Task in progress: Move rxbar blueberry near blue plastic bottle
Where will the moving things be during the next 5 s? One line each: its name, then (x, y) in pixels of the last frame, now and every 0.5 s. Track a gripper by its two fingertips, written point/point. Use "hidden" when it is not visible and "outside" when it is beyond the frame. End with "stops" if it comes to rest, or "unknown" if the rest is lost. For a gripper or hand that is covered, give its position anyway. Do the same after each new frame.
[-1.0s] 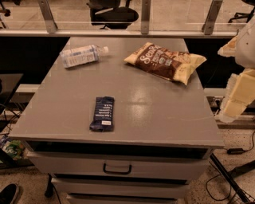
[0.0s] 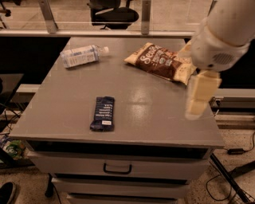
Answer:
dark blue rxbar blueberry: (103, 114) (103, 114) (103, 114) (103, 114) (103, 114) (103, 114) (103, 113) (103, 110) (104, 107) (94, 99) (84, 90)
robot gripper: (192, 118)/(180, 55) (162, 119)/(144, 63) (135, 121)/(114, 72) (125, 122)/(98, 78) (119, 122)/(86, 84) (115, 121)/(88, 98) (111, 119)/(91, 104) (108, 117)/(94, 106) (106, 114)/(96, 104) (96, 106)/(87, 96) (85, 96)/(77, 86)

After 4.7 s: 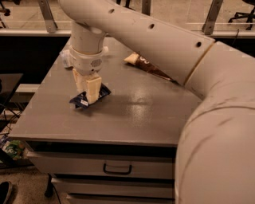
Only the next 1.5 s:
dark blue rxbar blueberry: (90, 96) (81, 86) (77, 76) (80, 71)
robot gripper: (92, 103)/(82, 93) (82, 93)/(74, 83) (77, 82)/(71, 73) (80, 78)/(74, 68)

